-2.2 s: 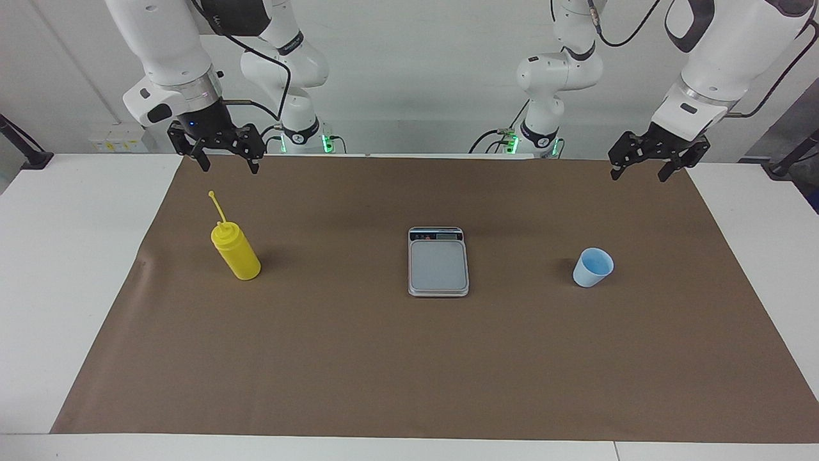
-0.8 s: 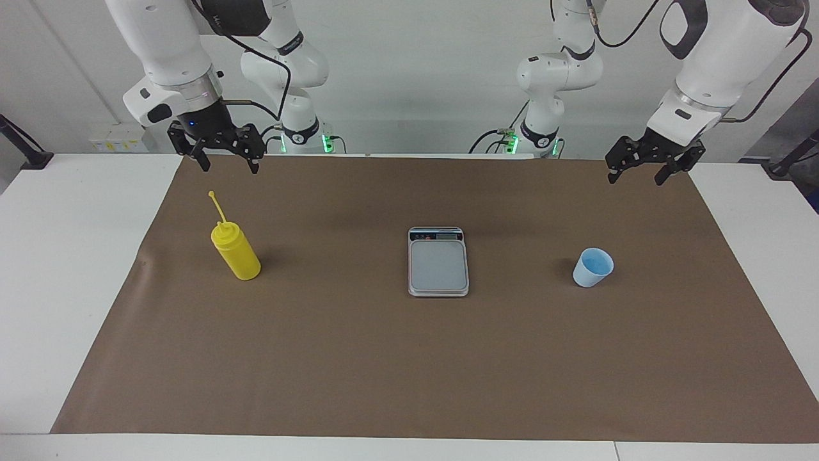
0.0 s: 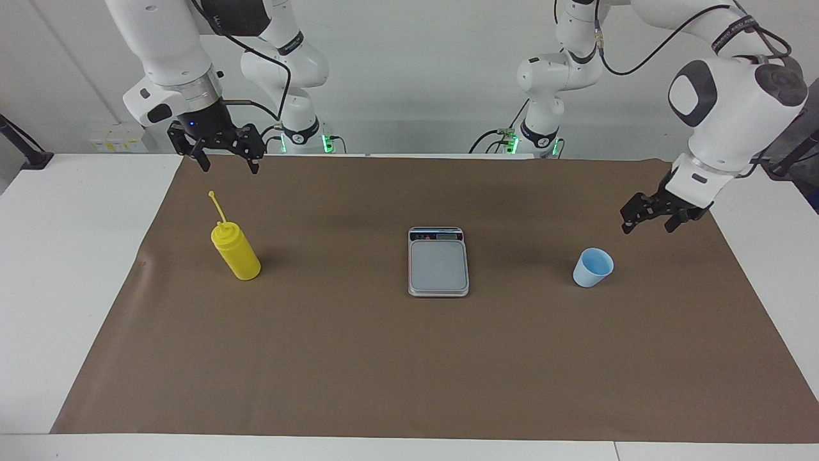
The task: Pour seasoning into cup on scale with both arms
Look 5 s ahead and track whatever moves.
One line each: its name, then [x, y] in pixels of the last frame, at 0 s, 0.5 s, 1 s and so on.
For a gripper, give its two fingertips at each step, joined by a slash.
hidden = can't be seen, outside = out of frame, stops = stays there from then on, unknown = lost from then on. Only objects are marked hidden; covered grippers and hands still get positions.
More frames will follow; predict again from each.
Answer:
blue plastic cup: [592, 268] [592, 268] [592, 268] [592, 267] [591, 265] [606, 252] [568, 242] [481, 241] [436, 257] stops
robot's left gripper: [629, 224]/[670, 223] [612, 257]/[648, 254] [597, 262]/[630, 256] [593, 264]/[619, 259] [604, 265]/[605, 265] [621, 250]/[622, 250] [540, 237]/[541, 237] [462, 242]/[464, 242] [449, 254]/[450, 254] [449, 254]/[450, 254] [443, 257]/[460, 254]

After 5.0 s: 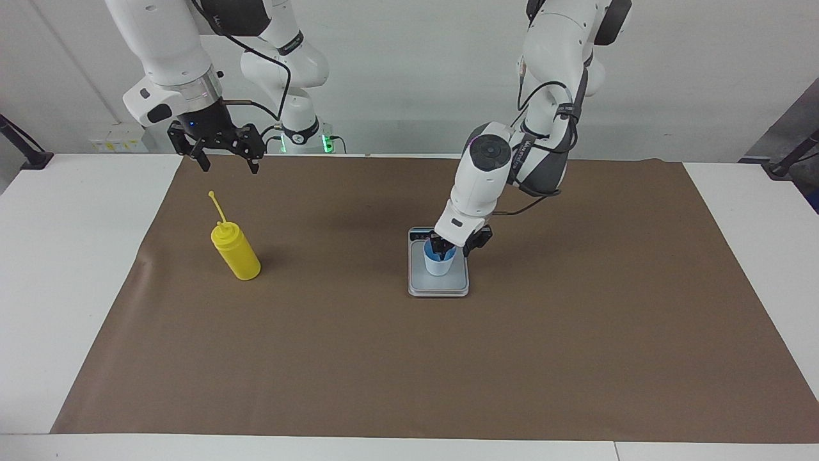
robot's left gripper: [443, 257]/[462, 254] [507, 242]/[546, 238] [576, 212]/[618, 214] [604, 189]/[649, 191] [621, 182]/[667, 182] [621, 192]/[667, 194] [618, 190]/[664, 191] [619, 189]/[665, 189] [620, 189]/[666, 189] [627, 188]/[672, 188] [631, 189]/[677, 190]
robot's right gripper: [209, 168]/[254, 170] [208, 168]/[254, 171] [208, 170]/[253, 173] [196, 177]/[232, 188] [183, 202]/[203, 221] [189, 236]/[197, 262] [207, 251]/[209, 280] [225, 245]/[228, 274] [233, 241]/[236, 270] [240, 235]/[244, 264] [247, 237]/[249, 257]

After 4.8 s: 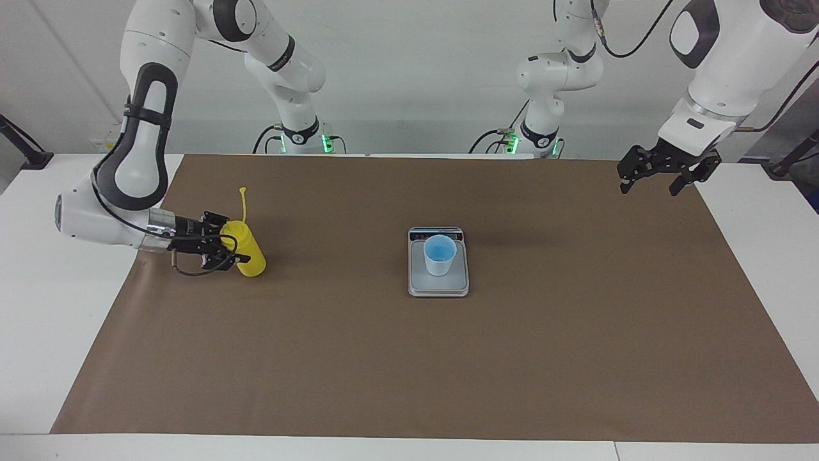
yellow squeeze bottle: [243, 247] [244, 242] [282, 240] [320, 242] [348, 246] [369, 255] [366, 259] [365, 262] [370, 266] [380, 265] [386, 271]
robot's right gripper: [247, 236]/[249, 258] [246, 234]/[247, 254] [283, 230]/[284, 250] [325, 234]/[326, 254] [354, 233]/[357, 252] [374, 246]/[377, 264] [371, 252]/[378, 268] [377, 263]/[387, 278] [371, 264]/[382, 279] [378, 265]/[390, 279] [383, 270]/[396, 283]

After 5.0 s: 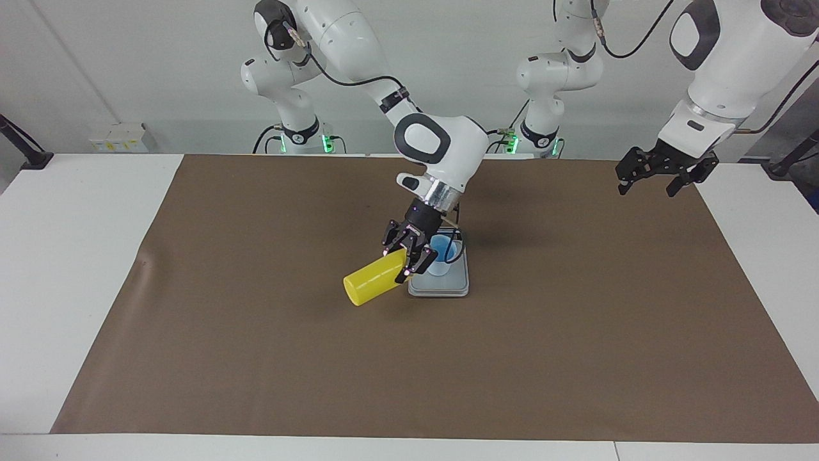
yellow squeeze bottle: [386, 271] [388, 273] [388, 273] [388, 270] [380, 263] [361, 249] [345, 244] [296, 237] [263, 231] [256, 228] [224, 216]
robot's right gripper: [384, 270]/[397, 283] [384, 272]/[397, 284] [384, 272]/[397, 284] [387, 269]/[399, 282] [377, 256]/[384, 270] [363, 239]/[365, 257] [338, 233]/[338, 251] [300, 229]/[299, 248] [263, 223]/[267, 239] [243, 210]/[252, 221] [217, 208]/[234, 213]

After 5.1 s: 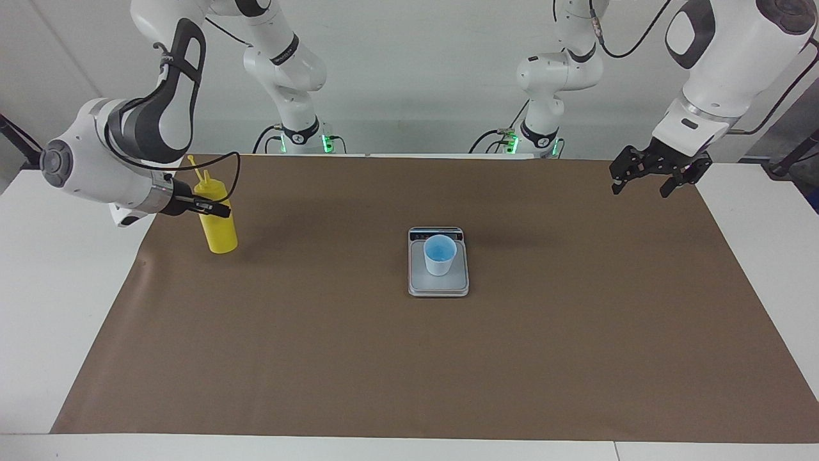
yellow squeeze bottle: [216, 214] [207, 211] [214, 223] [220, 225] [225, 224] [226, 224] [227, 228] stops
robot's right gripper: [212, 209]/[229, 213] [200, 205]/[218, 208] [207, 219]/[226, 221] [216, 220]/[235, 220] [218, 218]/[238, 218] [210, 216]/[241, 219] [202, 214]/[239, 218] [184, 217]/[224, 222] [181, 222]/[224, 231] [192, 184]/[236, 194] [199, 166]/[243, 177]

